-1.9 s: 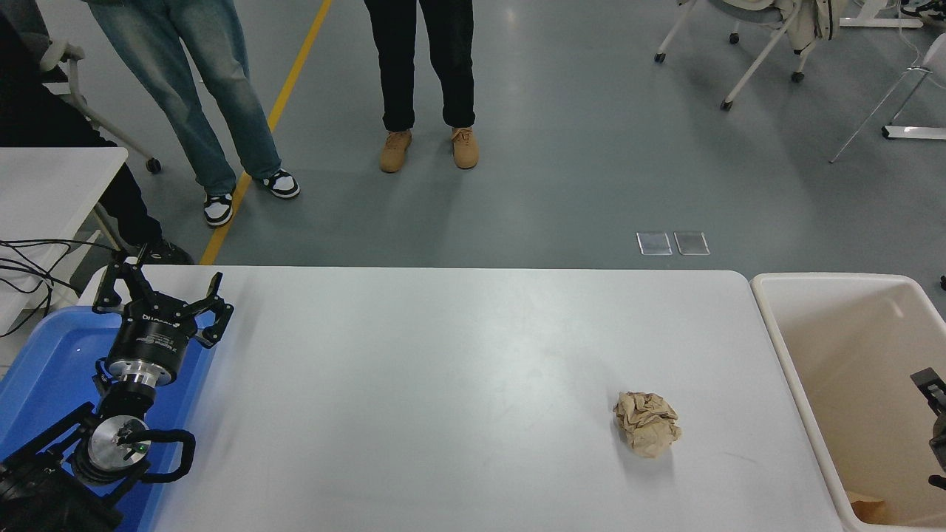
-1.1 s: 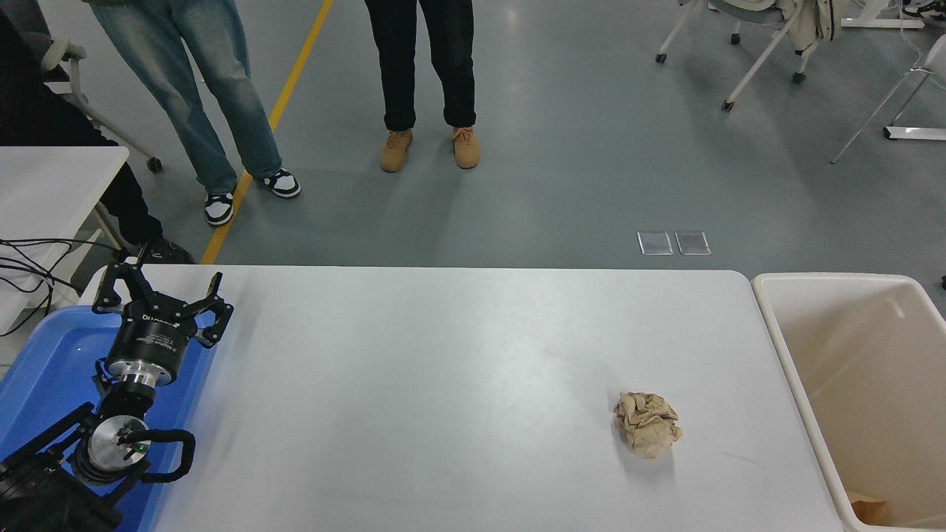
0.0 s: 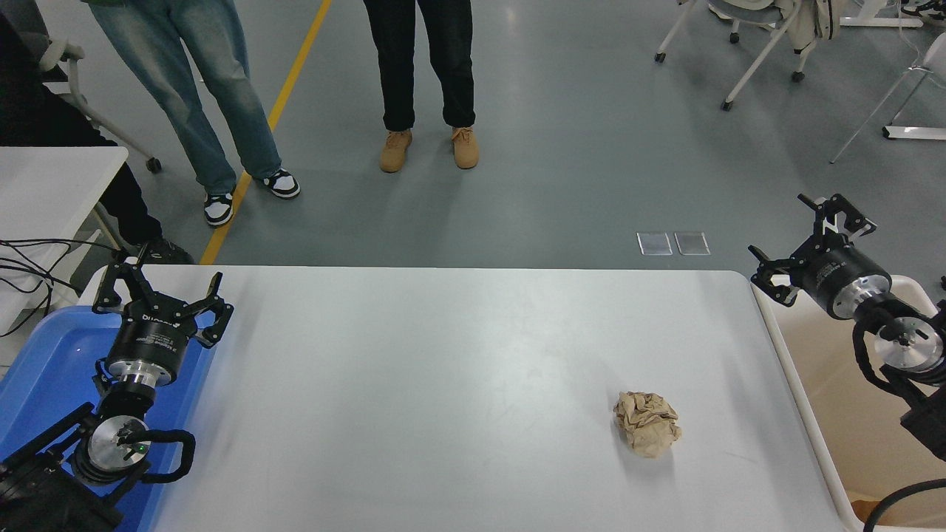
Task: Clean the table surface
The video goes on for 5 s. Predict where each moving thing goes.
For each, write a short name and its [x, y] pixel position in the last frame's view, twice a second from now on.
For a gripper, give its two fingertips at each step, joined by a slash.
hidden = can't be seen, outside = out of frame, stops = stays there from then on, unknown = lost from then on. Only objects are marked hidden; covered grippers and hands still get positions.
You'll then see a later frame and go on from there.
robot's right gripper: [803, 194]/[755, 241] [805, 208]/[751, 248] [805, 216]/[750, 255] [777, 221]/[733, 272] [773, 215]/[746, 278] [729, 252]/[731, 311] [691, 310]/[723, 339] [657, 377]/[701, 379] [635, 404]/[678, 397] [623, 403]/[667, 394] [622, 407]/[666, 397]

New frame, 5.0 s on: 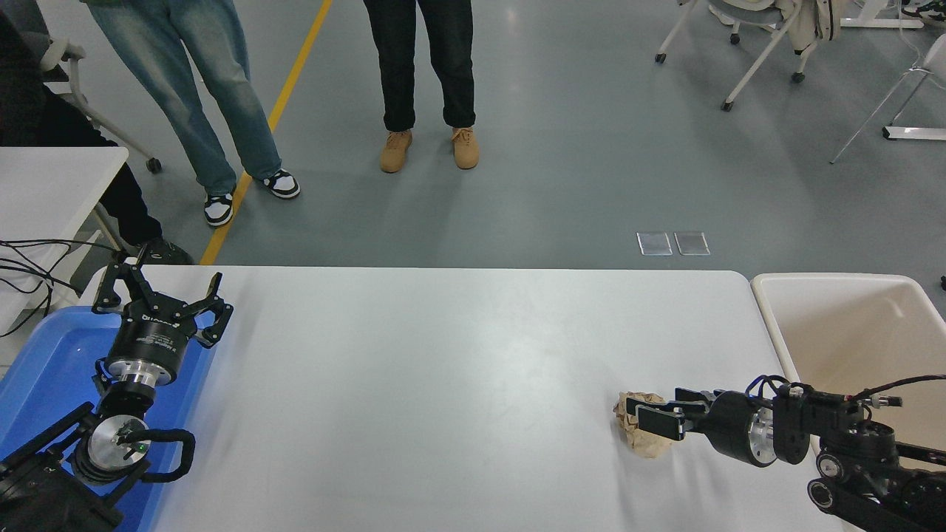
crumpled brown paper ball: [647, 424] [647, 424] [646, 423] [640, 423] [636, 423] [632, 417] [644, 406] [672, 379] [735, 318] [822, 243] [889, 213]
robot's right gripper: [622, 407]/[666, 396] [619, 415]/[663, 405] [617, 428]/[661, 417] [604, 424]/[648, 414] [603, 430]/[646, 419] [613, 419]/[613, 419] [614, 417]/[614, 417] [644, 383]/[644, 383] [708, 314]/[708, 314] [791, 235]/[791, 235] [872, 188]/[872, 188]

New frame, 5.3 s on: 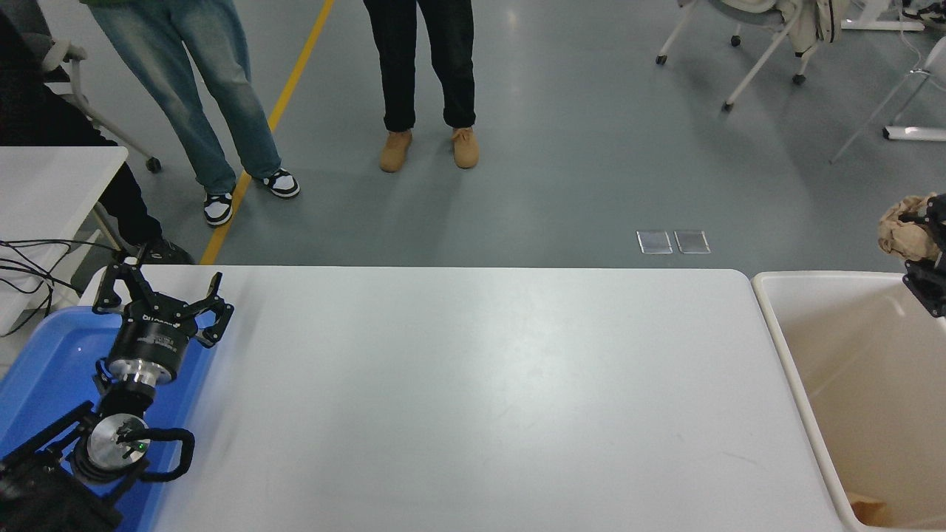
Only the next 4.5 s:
crumpled brown paper ball: [913, 229] [919, 312] [905, 363] [890, 391] [884, 374] [860, 369] hidden hidden hidden hidden
robot's right gripper: [894, 214]/[894, 214] [914, 301]/[914, 301] [905, 364]/[905, 364] [893, 384]/[893, 384] [892, 337]/[880, 392] [900, 324]/[888, 379] outside/[924, 368] outside/[923, 310] [880, 219]/[821, 260] [837, 203]/[775, 238]

